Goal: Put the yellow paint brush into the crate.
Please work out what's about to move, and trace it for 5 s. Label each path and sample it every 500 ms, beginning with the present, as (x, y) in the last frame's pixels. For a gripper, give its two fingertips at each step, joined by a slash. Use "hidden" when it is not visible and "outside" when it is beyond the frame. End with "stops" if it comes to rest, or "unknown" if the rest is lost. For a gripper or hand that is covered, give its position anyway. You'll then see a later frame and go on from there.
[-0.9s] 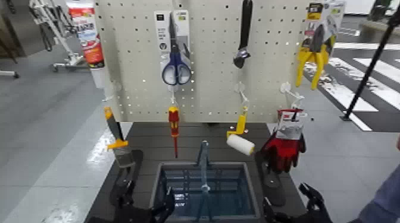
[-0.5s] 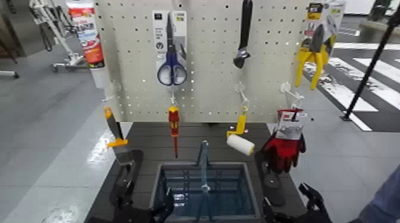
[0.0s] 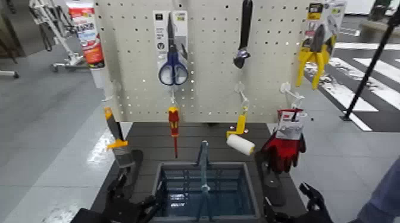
robot's left gripper: (125, 179)/(162, 187) (109, 175)/(145, 181) (96, 170)/(130, 174) (85, 162)/(116, 166) (81, 151)/(109, 156) (89, 140)/(115, 146) (98, 130)/(123, 136) (103, 127)/(127, 133) (109, 124)/(129, 131) (123, 125)/(128, 127) (126, 125)/(127, 126)
robot's right gripper: (266, 204)/(303, 188) (266, 203)/(302, 188) (266, 203)/(302, 188) (264, 203)/(300, 188) (263, 202)/(299, 187) (261, 202)/(297, 187) (260, 202)/(295, 186) (259, 202)/(294, 186) stops

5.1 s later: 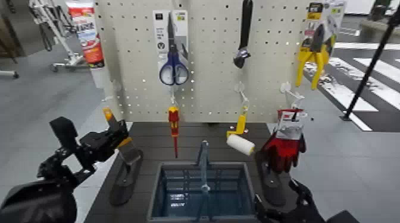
yellow and grey paint brush: (122, 138) (119, 137) (124, 135) (128, 134) (140, 137) (159, 148) (169, 156) (177, 162) (182, 167) (193, 178) (199, 193)
robot's left gripper: (126, 125)/(127, 125) (124, 123)/(124, 124) (114, 112)/(115, 113) (122, 113)/(122, 113) (145, 121)/(145, 121) (165, 133)/(166, 133) (176, 141)/(176, 141) (182, 147)/(183, 147) (187, 153)/(189, 153) (180, 155)/(193, 160) (174, 156)/(193, 164)

